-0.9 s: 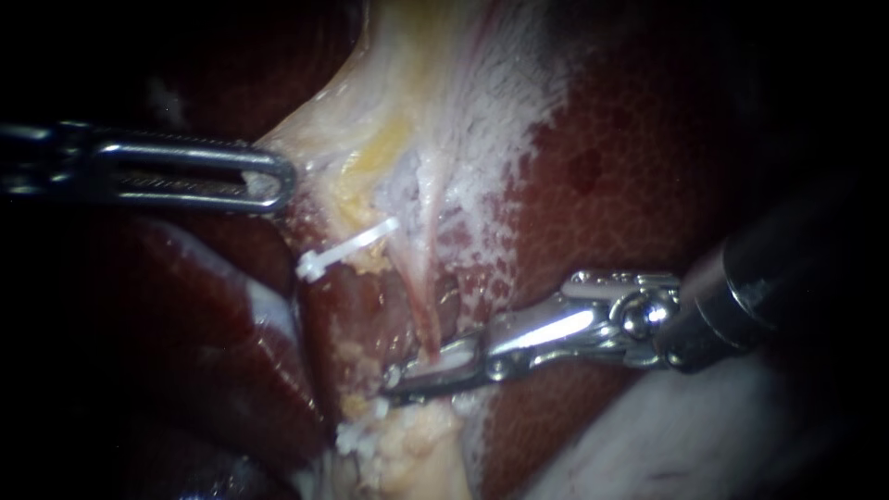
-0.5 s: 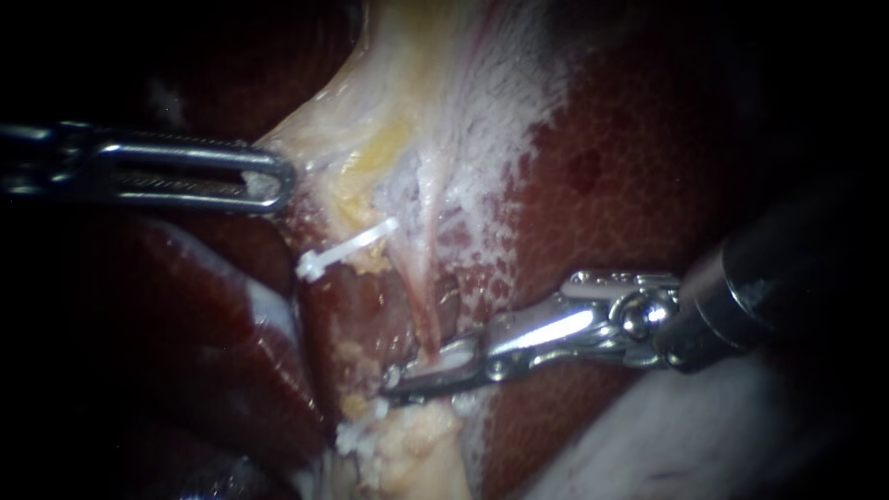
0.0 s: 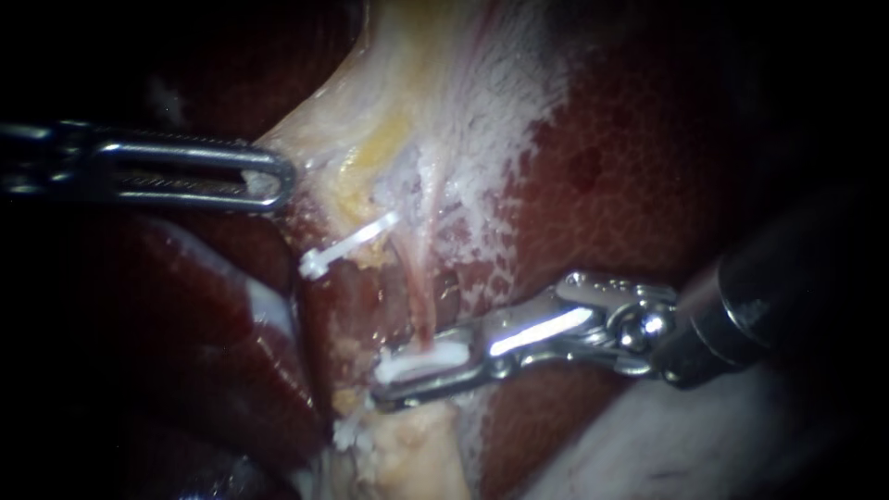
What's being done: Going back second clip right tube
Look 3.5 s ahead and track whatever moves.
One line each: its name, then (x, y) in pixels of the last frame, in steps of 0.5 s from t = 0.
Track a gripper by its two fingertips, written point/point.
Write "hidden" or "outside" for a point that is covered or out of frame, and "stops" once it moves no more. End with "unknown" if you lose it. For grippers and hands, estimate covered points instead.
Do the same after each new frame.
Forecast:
gallbladder with duct tissue: (390, 129) (390, 129) (390, 129) (389, 129) (395, 129) (405, 128) (415, 128) (416, 127)
white surgical clip: (349, 244) (349, 244) (347, 246) (345, 247) (362, 250) (391, 255) (420, 260) (420, 259)
white surgical clip: (422, 362) (424, 362) (424, 362) (425, 362) (429, 361) (434, 359) (440, 357) (441, 357)
left gripper: (292, 172)/(294, 186) (290, 172)/(293, 186) (289, 172)/(291, 187) (287, 172)/(290, 187) (304, 182)/(308, 196) (334, 198)/(339, 211) (364, 214)/(371, 226) (365, 208)/(371, 218)
right gripper: (383, 354)/(372, 401) (383, 314)/(381, 397) (433, 293)/(433, 382) (482, 272)/(486, 366) (509, 263)/(515, 360) (522, 262)/(528, 360) (535, 261)/(542, 360) (535, 261)/(542, 360)

